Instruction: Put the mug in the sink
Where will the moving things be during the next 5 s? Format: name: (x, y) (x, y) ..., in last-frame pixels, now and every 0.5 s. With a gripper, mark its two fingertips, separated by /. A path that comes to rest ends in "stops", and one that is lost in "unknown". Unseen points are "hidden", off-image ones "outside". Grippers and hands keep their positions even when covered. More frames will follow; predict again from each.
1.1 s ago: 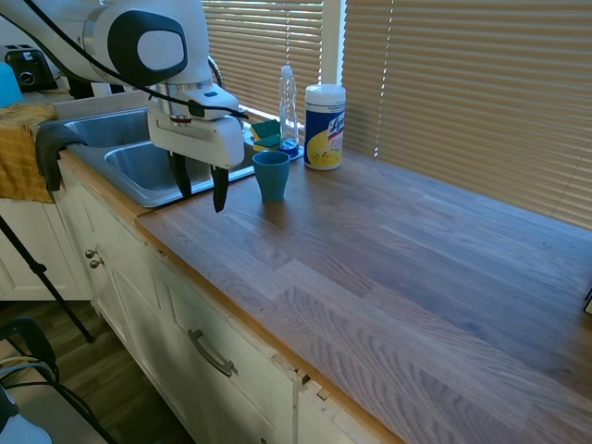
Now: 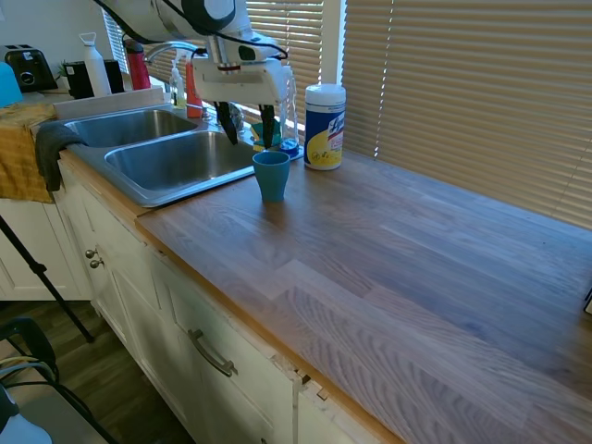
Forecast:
teal cup: (271, 176) (271, 176) (271, 176) (271, 176) (270, 171) (268, 164) (240, 134) (223, 154) (222, 174) hidden hidden
gripper: (268, 145)/(237, 141) (277, 163)/(248, 159) (277, 177)/(249, 173) (273, 178)/(256, 175) (268, 177)/(262, 176) (260, 168)/(260, 168) (235, 133)/(234, 133) (213, 159)/(213, 159) (217, 185)/(216, 185) (218, 202)/(218, 202) (217, 203)/(216, 203)

